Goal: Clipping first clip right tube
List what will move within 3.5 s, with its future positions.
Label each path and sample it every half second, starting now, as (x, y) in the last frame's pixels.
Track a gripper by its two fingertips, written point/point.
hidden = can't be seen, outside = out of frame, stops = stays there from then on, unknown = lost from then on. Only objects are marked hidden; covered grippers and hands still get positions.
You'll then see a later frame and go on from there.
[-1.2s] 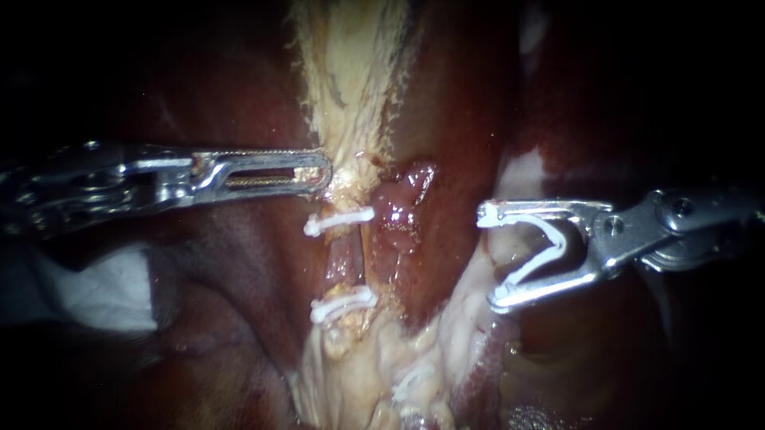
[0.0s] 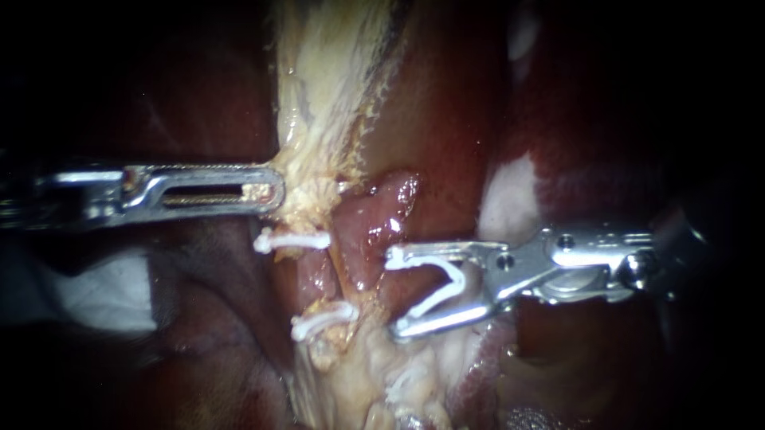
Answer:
white surgical clip: (430, 288) (409, 287) (387, 285) (366, 284) (361, 305) (348, 309) (341, 309) (334, 309)
right gripper: (387, 256)/(393, 333) (369, 256)/(373, 330) (350, 256)/(353, 326) (331, 256)/(333, 322) (323, 282)/(338, 342) (310, 288)/(325, 346) (303, 299)/(313, 338) (297, 311)/(301, 329)

